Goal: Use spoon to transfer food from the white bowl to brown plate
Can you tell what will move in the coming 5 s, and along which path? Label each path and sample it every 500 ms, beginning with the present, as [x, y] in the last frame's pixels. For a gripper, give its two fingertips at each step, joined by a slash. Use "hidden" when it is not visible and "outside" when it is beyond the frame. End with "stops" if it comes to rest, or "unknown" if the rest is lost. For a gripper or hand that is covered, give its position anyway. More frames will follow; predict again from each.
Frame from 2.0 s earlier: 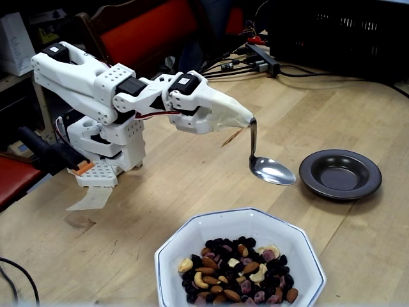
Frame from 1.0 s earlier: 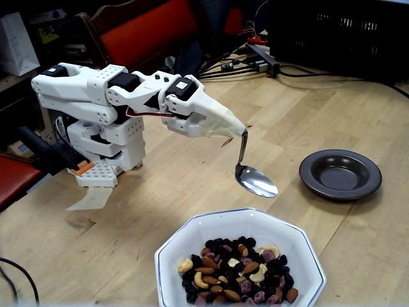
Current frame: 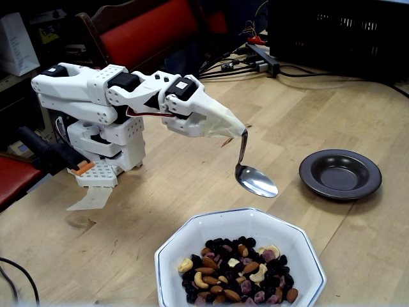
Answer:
bent metal spoon: [253, 175] [253, 175] [253, 175] [253, 175] [253, 175] [253, 175] [253, 175] [253, 175] [253, 175] [254, 173] [256, 140]
gripper: [240, 127]/[241, 126] [240, 127]/[241, 126] [240, 127]/[241, 126] [240, 127]/[241, 126] [240, 127]/[241, 126] [240, 127]/[241, 126] [240, 127]/[241, 126] [240, 127]/[241, 126] [240, 127]/[241, 126] [240, 125]/[240, 124] [234, 78]/[234, 77]

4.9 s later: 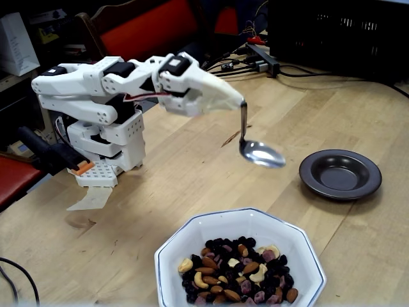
bent metal spoon: [258, 147] [249, 113] [236, 105] [264, 103] [292, 102] [292, 116] [285, 134] [263, 159] [223, 183] [199, 201] [198, 214]
gripper: [237, 94]/[237, 93] [223, 52]/[224, 51] [216, 49]/[217, 48] [250, 26]/[250, 25] [269, 14]/[269, 13] [274, 41]/[274, 40] [275, 64]/[276, 63] [243, 88]/[244, 87] [181, 117]/[182, 116] [175, 134]/[176, 134] [176, 155]/[177, 154]

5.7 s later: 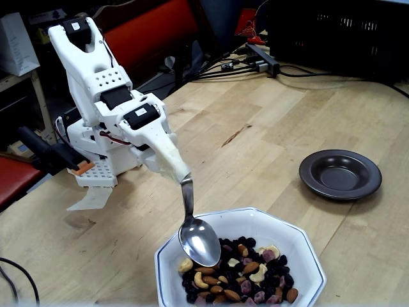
bent metal spoon: [197, 233] [197, 233] [206, 256] [214, 271] [217, 274] [216, 274] [207, 276] [190, 279] [187, 278] [198, 276] [224, 264]
gripper: [173, 164]/[174, 164] [173, 164]/[174, 164] [181, 211]/[183, 211] [199, 211]/[200, 210] [199, 211]/[201, 210] [198, 211]/[199, 210] [198, 211]/[199, 210] [198, 210]/[199, 209] [209, 225]/[210, 225] [232, 214]/[233, 213] [261, 193]/[261, 193]

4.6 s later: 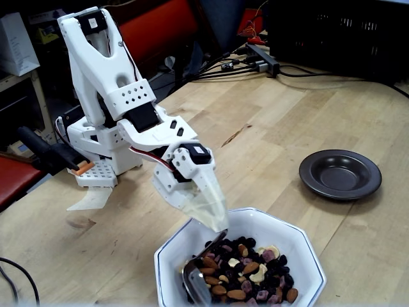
bent metal spoon: [200, 275] [226, 263] [234, 258] [232, 262] [208, 274] [193, 278] [194, 276] [199, 274] [211, 270] [239, 259] [248, 256]
brown almond: [210, 263] [210, 263] [211, 263] [211, 263] [211, 264] [212, 264] [212, 263] [212, 260] [218, 254] [242, 241] [249, 239]
brown almond: [205, 271] [206, 272] [206, 272] [206, 272] [207, 272] [208, 272] [208, 271] [208, 269] [215, 264] [242, 250] [252, 248]
brown almond: [212, 280] [213, 280] [213, 280] [213, 280] [211, 282] [210, 283] [211, 282] [213, 279] [221, 274] [247, 263] [254, 260]
gripper: [237, 210]/[238, 210] [264, 190]/[265, 190] [267, 188]/[267, 188] [263, 192]/[263, 191] [225, 218]/[226, 218] [213, 211]/[214, 211] [213, 211]/[214, 210] [215, 218]/[216, 218] [248, 209]/[249, 209] [265, 195]/[265, 194] [269, 189]/[270, 188]

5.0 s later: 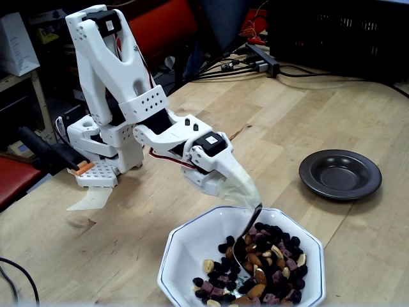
bent metal spoon: [248, 256] [248, 256] [246, 252] [247, 243] [261, 226] [267, 219] [278, 209] [294, 178] [310, 141] [317, 126] [317, 129]
brown almond: [249, 239] [247, 242] [245, 242] [246, 237] [262, 227] [270, 221] [280, 211] [294, 180] [309, 145] [314, 131] [316, 134]
brown almond: [252, 248] [248, 251] [244, 251] [246, 246] [266, 235] [276, 229] [286, 219] [301, 187] [317, 149] [324, 134] [326, 137]
brown almond: [254, 260] [254, 262] [254, 263] [255, 259] [272, 246] [281, 239] [293, 228] [310, 193] [328, 152] [336, 135] [338, 137]
gripper: [269, 189]/[270, 188] [256, 197]/[257, 196] [255, 191]/[256, 190] [251, 183]/[252, 182] [253, 163]/[254, 162] [253, 152]/[253, 151] [258, 148]/[259, 147] [289, 118]/[290, 117] [304, 84]/[304, 83] [304, 72]/[304, 71] [304, 71]/[304, 70]

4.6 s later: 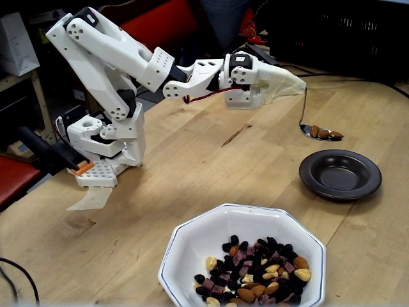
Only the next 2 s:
bent metal spoon: [317, 126] [318, 129] [320, 130] [316, 139] [313, 146]
brown almond: [324, 134] [326, 138] [328, 136] [339, 159] [348, 177]
brown almond: [336, 135] [339, 138] [339, 154] hidden hidden
gripper: [304, 72]/[304, 71] [304, 71]/[304, 70] [304, 69]/[304, 68] [304, 67]/[304, 67] [299, 89]/[299, 89]

